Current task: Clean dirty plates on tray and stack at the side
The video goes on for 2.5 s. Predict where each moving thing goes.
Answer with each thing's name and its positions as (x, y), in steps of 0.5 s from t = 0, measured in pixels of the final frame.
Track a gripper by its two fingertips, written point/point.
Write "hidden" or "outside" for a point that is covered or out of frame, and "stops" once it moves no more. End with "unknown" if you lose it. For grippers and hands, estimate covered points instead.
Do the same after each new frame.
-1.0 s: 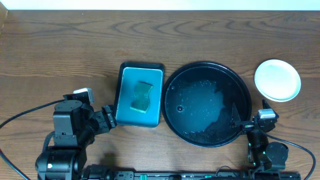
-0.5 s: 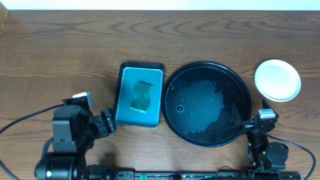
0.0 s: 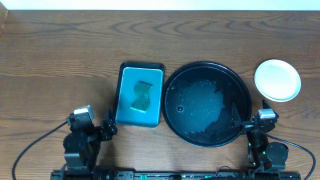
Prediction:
robot's left gripper: (91, 107)/(113, 105) (92, 95)/(116, 98) (94, 97)/(117, 101) stops

